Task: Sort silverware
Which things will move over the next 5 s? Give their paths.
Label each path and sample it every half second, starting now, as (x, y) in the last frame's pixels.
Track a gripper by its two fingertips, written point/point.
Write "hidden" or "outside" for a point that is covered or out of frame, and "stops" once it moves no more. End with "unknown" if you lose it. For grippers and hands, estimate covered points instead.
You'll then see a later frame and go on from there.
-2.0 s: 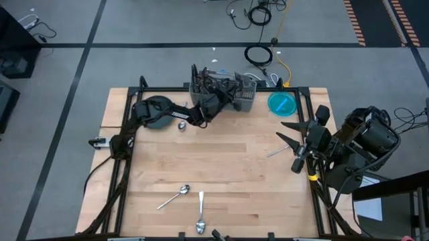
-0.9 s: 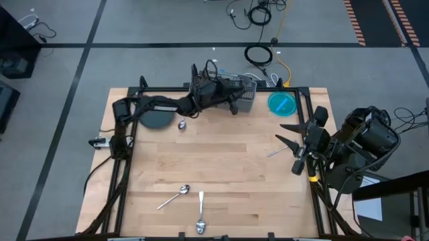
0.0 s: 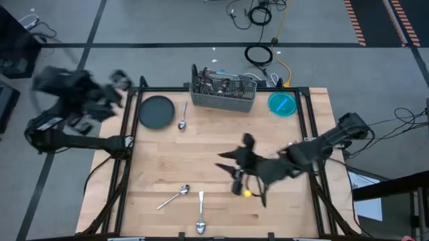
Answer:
large silver spoon: (201, 214) (201, 214) (201, 214) (201, 214) (203, 210) (206, 206) (208, 202) (212, 198) (215, 194) (217, 193) (215, 196)
robot's left gripper: (127, 108)/(121, 114) (119, 107)/(115, 112) (138, 107)/(135, 111) (140, 101)/(137, 105) (149, 101)/(147, 105) (154, 102)/(153, 106) (154, 102)/(153, 106) stops
robot's right gripper: (219, 163)/(221, 156) (196, 194)/(195, 187) (208, 200)/(203, 195) (207, 207)/(199, 203) (199, 211)/(193, 207) (191, 208)/(188, 204) (205, 196)/(205, 196) (221, 178)/(221, 178) (220, 181)/(219, 180) (218, 201)/(210, 194) (220, 205)/(213, 198)

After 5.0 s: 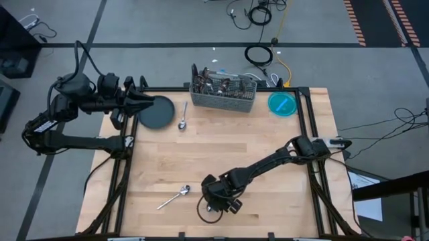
large silver spoon: (215, 196) (209, 187) (202, 179) (210, 144) (217, 109) (222, 82) (218, 81) (215, 81) stops
robot's left gripper: (154, 99)/(153, 102) (154, 98)/(153, 102) (154, 98)/(153, 102) (154, 97)/(153, 102) (150, 97)/(150, 102) (151, 89)/(151, 94) (151, 89)/(152, 94) (151, 89)/(151, 94) (167, 83)/(170, 86) (185, 100)/(188, 102) (183, 117)/(186, 118)
robot's right gripper: (220, 205)/(213, 198) (217, 198)/(216, 196) (201, 185)/(201, 184) (190, 106)/(190, 106) (202, 82)/(202, 82) (220, 69)/(220, 69) (212, 71)/(212, 71) (208, 78)/(212, 73) (224, 61)/(231, 52) (266, 60)/(275, 50) (274, 65)/(283, 55)

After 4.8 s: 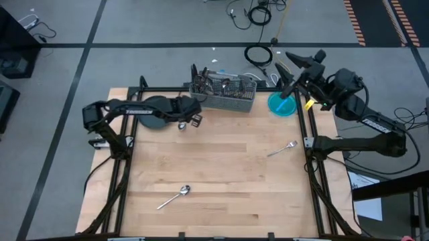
small silver spoon: (183, 116) (183, 116) (183, 116) (183, 116) (184, 118) (191, 122) (201, 113) (198, 91) (197, 72) (201, 73) (205, 74)
robot's left gripper: (187, 112)/(190, 114) (186, 113)/(189, 113) (182, 113)/(185, 114) (184, 120)/(185, 120) (183, 122)/(183, 122) (190, 129)/(190, 129) (204, 112)/(205, 112) (201, 72)/(201, 72) (199, 72)/(199, 72) (206, 72)/(206, 72) (207, 71)/(207, 71)
robot's right gripper: (275, 63)/(284, 54) (270, 66)/(278, 56) (267, 67)/(275, 58) (266, 68)/(274, 58) (265, 70)/(273, 60) (257, 86)/(262, 76) (233, 115)/(235, 104) (225, 105)/(232, 94) (218, 99)/(225, 89) (216, 92)/(224, 82) (214, 88)/(222, 77)

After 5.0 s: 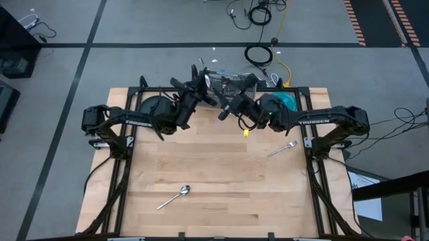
small silver spoon: (205, 74) (208, 72) (214, 74) (223, 77) (231, 80) (238, 83) (236, 84) (235, 85) (241, 81) (250, 84) (241, 88)
robot's left gripper: (207, 71)/(207, 71) (211, 71)/(211, 71) (217, 79)/(217, 79) (226, 78)/(226, 78) (236, 88)/(236, 88) (237, 88)/(237, 89) (238, 92)/(239, 92) (238, 91)/(238, 92) (238, 96)/(238, 99) (223, 96)/(223, 102) (202, 99)/(203, 106)
robot's right gripper: (214, 88)/(222, 77) (219, 87)/(227, 77) (235, 105)/(241, 96) (245, 100)/(252, 93) (242, 100)/(249, 95) (236, 103)/(243, 98) (233, 99)/(240, 94) (236, 95)/(236, 95) (240, 91)/(240, 91) (258, 82)/(258, 82) (258, 77)/(258, 77)

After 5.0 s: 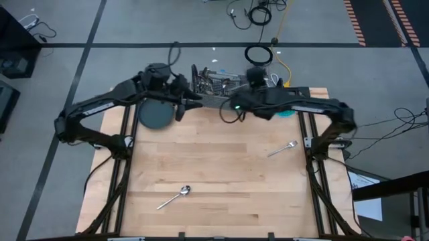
small silver spoon: (241, 88) (232, 84) (230, 82) (228, 79) (226, 78) (225, 84) stops
robot's left gripper: (202, 99)/(203, 106) (191, 97)/(192, 103) (188, 100)/(190, 106) (188, 98)/(190, 105) (188, 98)/(190, 105) (187, 99)/(189, 106) (167, 138)/(167, 145) (178, 165)/(176, 171) (183, 171)/(181, 176) (185, 180)/(183, 185) (189, 184)/(186, 189)
robot's right gripper: (258, 77)/(258, 77) (251, 72)/(251, 72) (233, 68)/(233, 68) (231, 69)/(231, 69) (229, 70)/(228, 70) (229, 65)/(225, 61) (259, 32)/(262, 24) (288, 57)/(296, 49) (269, 76)/(276, 68) (263, 83)/(269, 75) (263, 85)/(269, 77)

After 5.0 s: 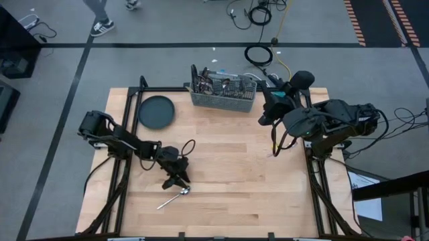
robot's left gripper: (189, 184)/(186, 189) (187, 187)/(185, 191) (187, 186)/(185, 190) (188, 187)/(186, 191) (185, 190)/(184, 192) (192, 186)/(191, 186) (195, 165)/(194, 165) (171, 155)/(171, 155) (160, 187)/(160, 187) (155, 208)/(155, 208) (173, 190)/(173, 190)
robot's right gripper: (263, 85)/(269, 77) (263, 85)/(269, 77) (263, 84)/(269, 76) (263, 84)/(269, 76) (263, 84)/(269, 76) (263, 83)/(269, 75) (235, 142)/(237, 134) (205, 196)/(206, 192) (200, 198)/(200, 194) (216, 170)/(216, 169) (218, 170)/(218, 169)

